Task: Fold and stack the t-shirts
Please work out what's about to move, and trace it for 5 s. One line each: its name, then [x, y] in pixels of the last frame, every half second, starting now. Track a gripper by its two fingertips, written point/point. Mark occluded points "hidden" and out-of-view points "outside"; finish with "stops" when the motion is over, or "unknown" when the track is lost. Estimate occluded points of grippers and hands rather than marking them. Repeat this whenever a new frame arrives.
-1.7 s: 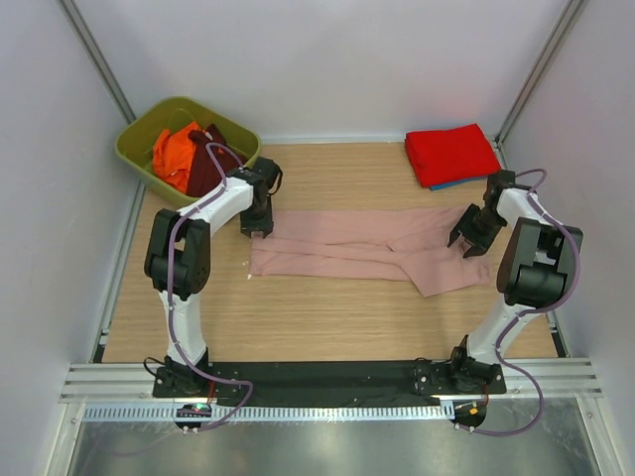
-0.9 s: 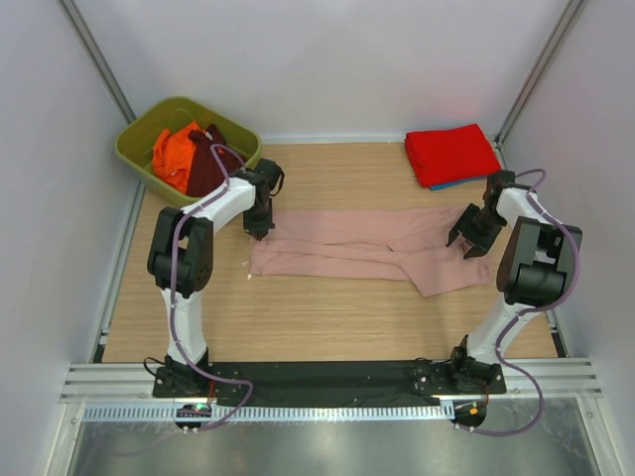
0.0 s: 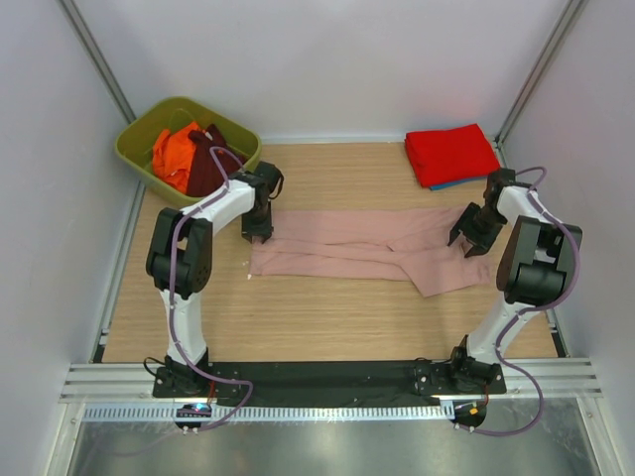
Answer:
pink t-shirt: [372, 247] [372, 247] [372, 247] [372, 247] [370, 256] [368, 262] [367, 258] [366, 250] [365, 255] [363, 261] [359, 266]
robot's left gripper: [253, 241]/[261, 241] [257, 242]/[257, 242] [256, 243]/[256, 243] [250, 245]/[250, 245] [239, 280]/[239, 280] [237, 309]/[237, 309] [247, 275]/[247, 275] [247, 259]/[247, 259] [242, 282]/[242, 282] [238, 305]/[239, 305] [238, 313]/[239, 313]
robot's right gripper: [450, 245]/[465, 256] [450, 246]/[467, 257] [459, 253]/[460, 253] [475, 252]/[475, 252] [475, 284]/[475, 284] [472, 295]/[472, 295] [471, 259]/[471, 259] [463, 249]/[463, 249] [465, 257]/[465, 257] [464, 277]/[464, 277] [462, 284]/[462, 284]

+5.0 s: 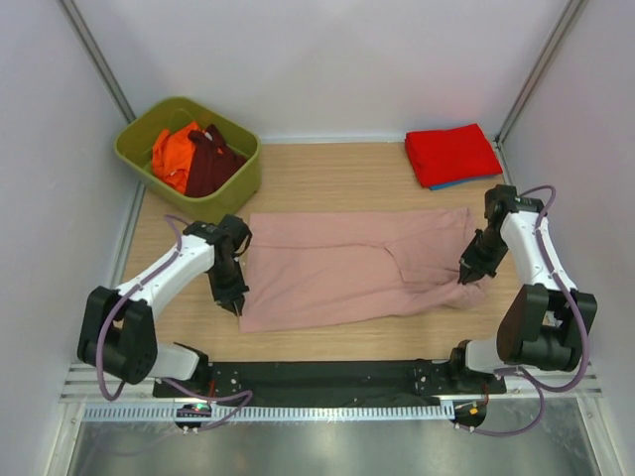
pink t-shirt: [359, 266] [359, 265] [359, 265] [359, 264] [361, 258] [365, 250] stops
robot's left gripper: [238, 313]/[240, 313] [240, 315]/[247, 312] [240, 333]/[253, 327] [248, 330]/[252, 329] [246, 308]/[246, 308] [249, 274]/[249, 274] [249, 261]/[249, 261] [245, 258]/[245, 258] [239, 259]/[252, 257] [260, 252]/[274, 250] [289, 264]/[301, 263]
robot's right gripper: [462, 282]/[462, 282] [458, 271]/[458, 271] [457, 268]/[457, 268] [456, 269]/[456, 269] [457, 251]/[457, 251] [454, 238]/[454, 238] [450, 236]/[450, 236] [449, 231]/[449, 231] [444, 221]/[462, 231] [438, 241]/[454, 249] [457, 247]/[468, 254]

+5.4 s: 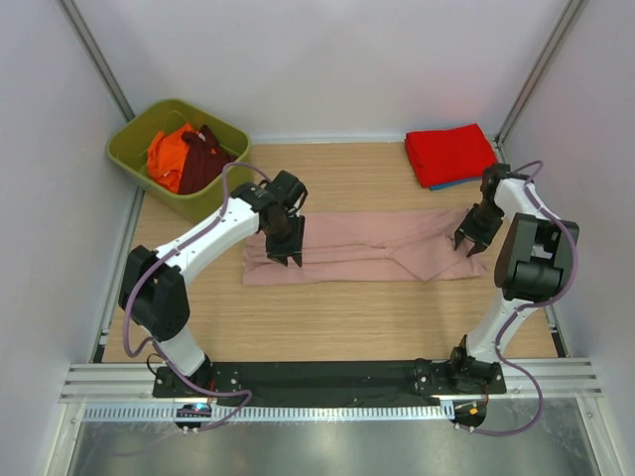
robot's right gripper: [458, 249]/[468, 256] [460, 252]/[462, 254] [451, 235]/[451, 235] [456, 247]/[464, 253] [459, 243]/[467, 249] [461, 244]/[462, 245] [442, 225]/[442, 225] [407, 206]/[410, 215] [405, 213]/[422, 224] [411, 246]/[436, 252] [409, 255]/[426, 259]

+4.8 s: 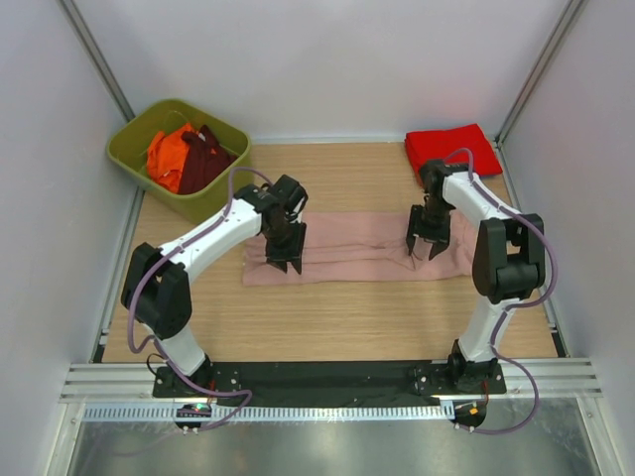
robot's left gripper: [289, 271]/[300, 271] [283, 266]/[294, 266] [284, 260]/[295, 260] [284, 259]/[295, 259] [288, 257]/[295, 257] [291, 258]/[294, 258] [290, 265]/[293, 265] [286, 244]/[289, 243] [269, 243]/[275, 243] [261, 258]/[266, 257] [257, 269]/[262, 269]
robot's right gripper: [411, 254]/[429, 258] [413, 260]/[416, 260] [394, 234]/[394, 234] [390, 221]/[390, 221] [393, 215]/[397, 226] [365, 227]/[383, 234] [351, 260]/[366, 262] [347, 253]/[362, 255] [343, 247]/[358, 248] [359, 218]/[380, 220] [446, 245]/[461, 251]

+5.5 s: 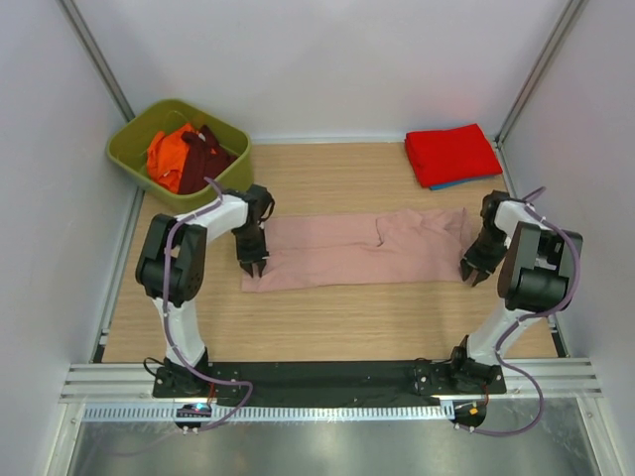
robot's left gripper: [254, 276]/[259, 275] [256, 273]/[263, 272] [263, 268]/[271, 267] [317, 232]/[325, 231] [369, 229]/[376, 229] [385, 218]/[391, 218] [387, 224]/[396, 225] [382, 225]/[391, 226] [391, 223]/[393, 223] [385, 224]/[393, 225] [387, 229]/[389, 229]
robot's right gripper: [466, 280]/[474, 285] [457, 248]/[466, 255] [463, 264]/[475, 272] [432, 217]/[441, 223] [424, 212]/[433, 218] stops

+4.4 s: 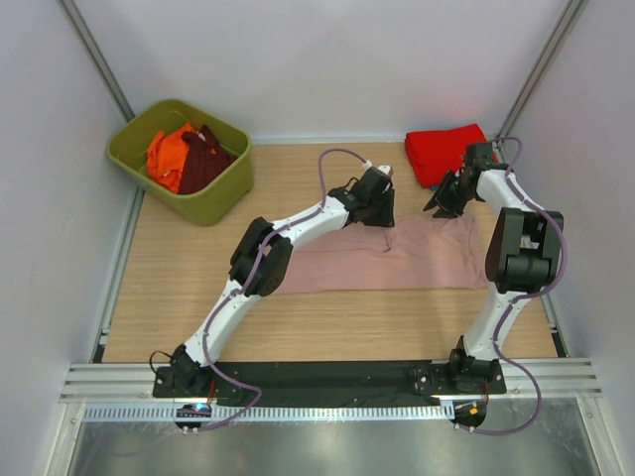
robot's left gripper: [386, 224]/[394, 225] [387, 228]/[389, 229] [384, 227]/[384, 227] [385, 238]/[385, 238] [391, 248]/[391, 248] [394, 251]/[394, 251] [396, 248]/[396, 248] [395, 251]/[395, 251] [391, 259]/[391, 259] [391, 259]/[391, 259] [394, 256]/[394, 256]
robot's right gripper: [425, 210]/[434, 216] [425, 212]/[433, 218] [424, 213]/[434, 219] [423, 216]/[431, 222] [415, 215]/[426, 221] [414, 218]/[427, 222] [423, 228]/[423, 228] [435, 252]/[435, 253] [434, 234]/[448, 239] [443, 245]/[457, 251] [435, 250]/[448, 256]

